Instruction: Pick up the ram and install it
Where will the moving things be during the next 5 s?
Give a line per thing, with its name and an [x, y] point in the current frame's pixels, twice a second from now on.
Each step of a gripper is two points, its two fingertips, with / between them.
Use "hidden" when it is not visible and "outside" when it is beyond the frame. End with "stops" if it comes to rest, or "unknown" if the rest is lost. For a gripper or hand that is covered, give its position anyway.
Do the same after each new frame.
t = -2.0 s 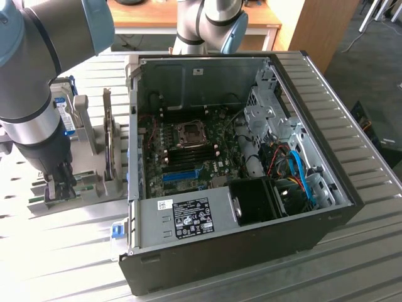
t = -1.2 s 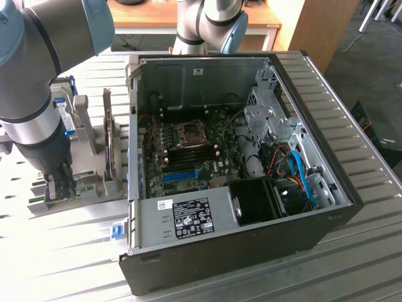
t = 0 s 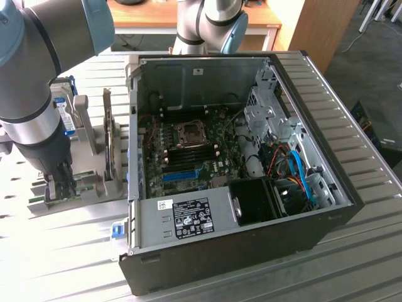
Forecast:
green RAM stick: [62, 196] [62, 195] [62, 194] [62, 194] [62, 194] [62, 194] [62, 194] [61, 193] [60, 191] [58, 188] [56, 184]
black two-finger gripper: [71, 195]/[72, 192] [71, 194]/[72, 192] [71, 194]/[72, 192] [71, 194]/[72, 192] [71, 194]/[72, 192] [71, 194]/[72, 192] [71, 194]/[71, 192] [70, 193]/[71, 191] [69, 190]/[70, 188] [67, 187]/[68, 185] [65, 184]/[66, 182]

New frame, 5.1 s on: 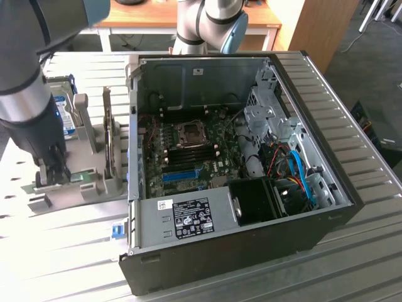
green RAM stick: [56, 184] [52, 178] [48, 172] [43, 164] [38, 155] [31, 145] [25, 135] [21, 126] [16, 117] [16, 113] [20, 111]
black two-finger gripper: [65, 183]/[65, 181] [61, 177]/[62, 176] [58, 171]/[58, 169] [53, 163]/[54, 161] [48, 154]/[49, 152] [42, 144]/[44, 141] [37, 134]/[38, 131] [32, 124]/[33, 122] [27, 115]/[28, 112] [27, 110]/[29, 107] [31, 108]/[32, 105]

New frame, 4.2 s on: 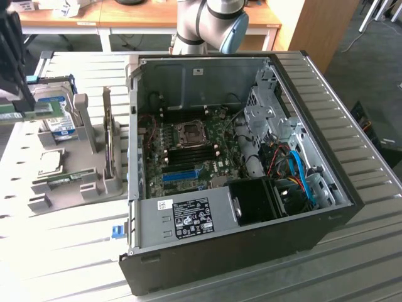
green RAM stick: [14, 114] [18, 112] [21, 110] [25, 108] [28, 106] [40, 105] [54, 103] [67, 102] [81, 101] [95, 100] [106, 100]
black two-finger gripper: [24, 111]/[26, 108] [28, 109]/[30, 106] [32, 107]/[34, 104] [36, 105]/[38, 102] [40, 103]/[41, 100] [53, 102]/[54, 100] [67, 101]/[68, 99] [81, 100]/[82, 98] [95, 100]/[96, 97] [108, 98]/[108, 96] [119, 98]/[120, 95]

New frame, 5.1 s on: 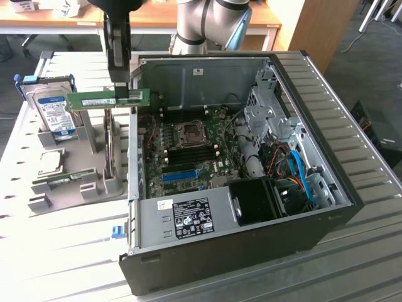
green RAM stick: [109, 99] [111, 99] [113, 99] [115, 99] [117, 99] [125, 99] [135, 99] [146, 98] [159, 98] [171, 97] [181, 97]
black two-finger gripper: [122, 98]/[122, 95] [124, 97]/[125, 95] [126, 97]/[127, 95] [128, 97]/[129, 95] [130, 97]/[131, 94] [138, 96]/[138, 94] [148, 96]/[148, 93] [160, 96]/[160, 93] [172, 95]/[172, 93] [184, 94]/[184, 92] [195, 94]/[195, 91]

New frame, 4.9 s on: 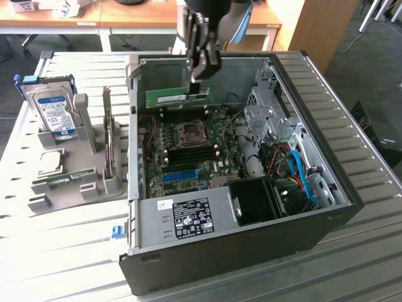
green RAM stick: [180, 97] [185, 96] [191, 96] [196, 96] [202, 95] [202, 90] [200, 85] [198, 82] [198, 80] [198, 83] [198, 88]
black two-finger gripper: [194, 94]/[193, 91] [199, 93]/[199, 91] [205, 93]/[204, 90] [210, 92]/[209, 90] [215, 92]/[214, 89] [215, 88]/[214, 85] [213, 83]/[212, 80] [212, 79]/[211, 77] [211, 78]/[211, 75] [211, 80]/[210, 78] [210, 85]/[209, 83]

